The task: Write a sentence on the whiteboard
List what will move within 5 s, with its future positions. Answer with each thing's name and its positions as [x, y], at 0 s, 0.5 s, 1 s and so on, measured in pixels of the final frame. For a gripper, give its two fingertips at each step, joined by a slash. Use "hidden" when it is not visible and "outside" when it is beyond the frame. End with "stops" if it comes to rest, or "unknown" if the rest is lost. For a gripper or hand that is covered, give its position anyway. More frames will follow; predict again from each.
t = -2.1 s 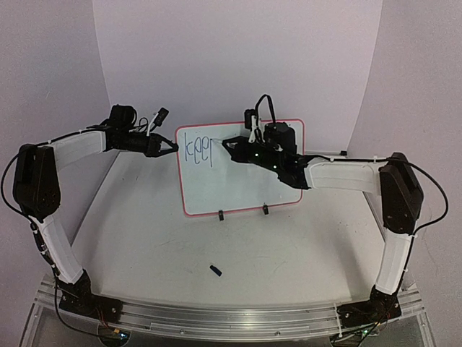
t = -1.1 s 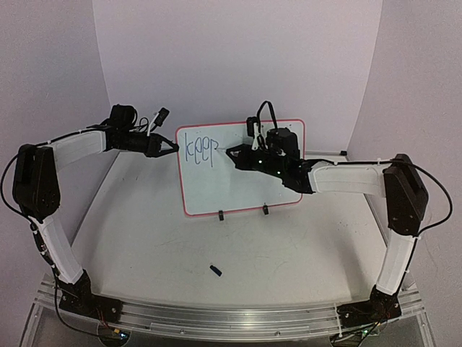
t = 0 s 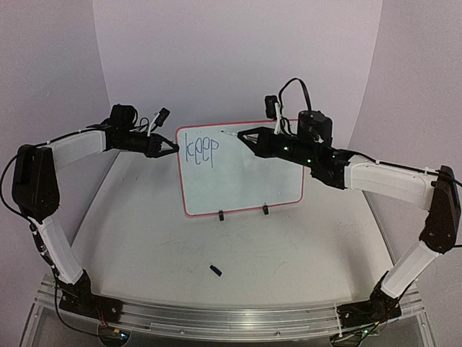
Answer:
white marker pen: [243, 136] [255, 147] [252, 146] [249, 144] [249, 148] [251, 154] [250, 147] [248, 140] [250, 145] [250, 148] [250, 143]
right gripper: [238, 133]/[238, 137] [250, 144]/[250, 148] [248, 143]/[248, 146] [245, 142]/[245, 145] [245, 146]/[245, 149] [247, 153]/[247, 156] [246, 145]/[246, 148] [245, 138]/[245, 141] [247, 143]/[247, 145] [246, 146]/[246, 149] [247, 141]/[247, 144]

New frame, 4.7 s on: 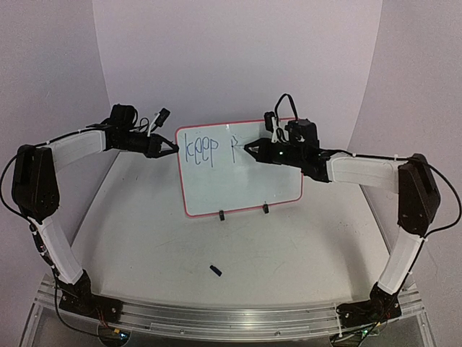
white marker pen: [248, 148] [253, 139] [254, 142] [253, 141] [254, 143] [255, 145] [257, 143] [257, 144] [258, 150] [263, 142] [273, 140]
right gripper: [244, 146]/[244, 149] [249, 136]/[249, 140] [250, 140]/[250, 143] [250, 138]/[250, 141] [250, 141]/[250, 143] [252, 143]/[252, 146] [253, 141]/[253, 144] [253, 142]/[253, 144] [254, 148]/[254, 151] [260, 140]/[259, 143] [270, 138]/[270, 141]

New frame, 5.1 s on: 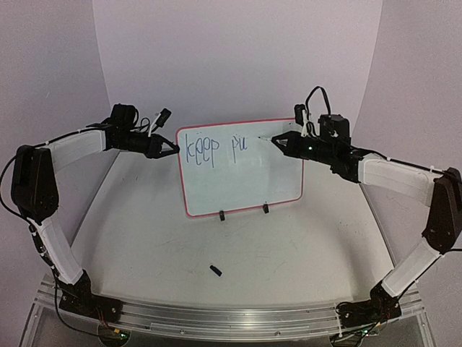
white marker pen: [274, 140] [271, 140] [267, 140] [264, 140] [265, 145] [267, 149] [267, 151] [265, 146] [268, 137] [270, 134] [269, 143]
right gripper: [271, 138]/[271, 141] [268, 138]/[268, 141] [264, 138]/[264, 140] [261, 138]/[261, 141] [262, 143]/[262, 146] [264, 147]/[264, 150] [264, 149]/[264, 152] [263, 144]/[263, 147] [265, 134]/[265, 137] [267, 131]/[267, 134] [267, 141]/[267, 144]

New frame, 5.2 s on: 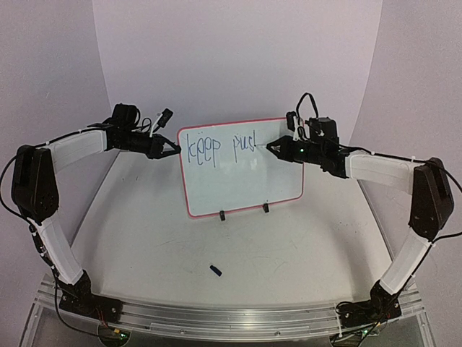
white marker pen: [269, 147] [269, 148] [271, 143] [273, 143] [274, 150] [278, 144] [279, 141] [278, 142] [278, 148] [278, 145] [278, 139]
right gripper: [266, 145]/[266, 147] [266, 146]/[266, 149] [268, 141]/[268, 144] [270, 141]/[270, 144] [271, 148]/[271, 151] [275, 142]/[275, 145] [276, 139]/[276, 142] [275, 140]/[275, 142] [275, 146]/[275, 149] [275, 143]/[275, 145] [275, 137]/[275, 140]

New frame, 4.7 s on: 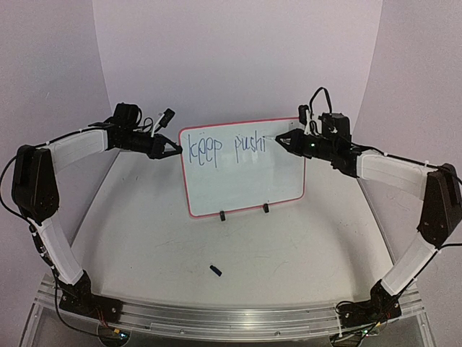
white marker pen: [278, 140] [278, 139] [279, 138] [279, 140] [280, 143] [281, 145] [282, 149] [284, 143] [286, 148] [289, 147] [293, 142]
right gripper: [275, 137]/[275, 140] [276, 137]/[276, 140] [276, 136]/[276, 139] [277, 138]/[277, 141] [278, 140]/[278, 143] [279, 143]/[278, 146] [279, 147]/[279, 150] [282, 141]/[281, 144] [283, 145]/[283, 148] [288, 145]/[287, 148] [290, 140]/[290, 142]

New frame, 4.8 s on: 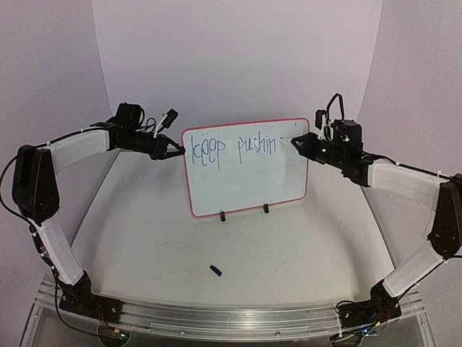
white marker pen: [293, 142] [292, 142] [290, 143] [290, 148] [291, 146] [291, 146] [291, 160] [289, 158] [292, 141] [263, 167] [238, 179]
right gripper: [291, 140]/[291, 142] [290, 140]/[290, 142] [288, 141]/[288, 144] [288, 145]/[288, 148] [288, 144]/[288, 147] [289, 144]/[289, 147] [289, 158]/[289, 161] [286, 156]/[286, 158] [289, 139]/[288, 141] [259, 165]/[259, 168] [234, 176]/[234, 179]

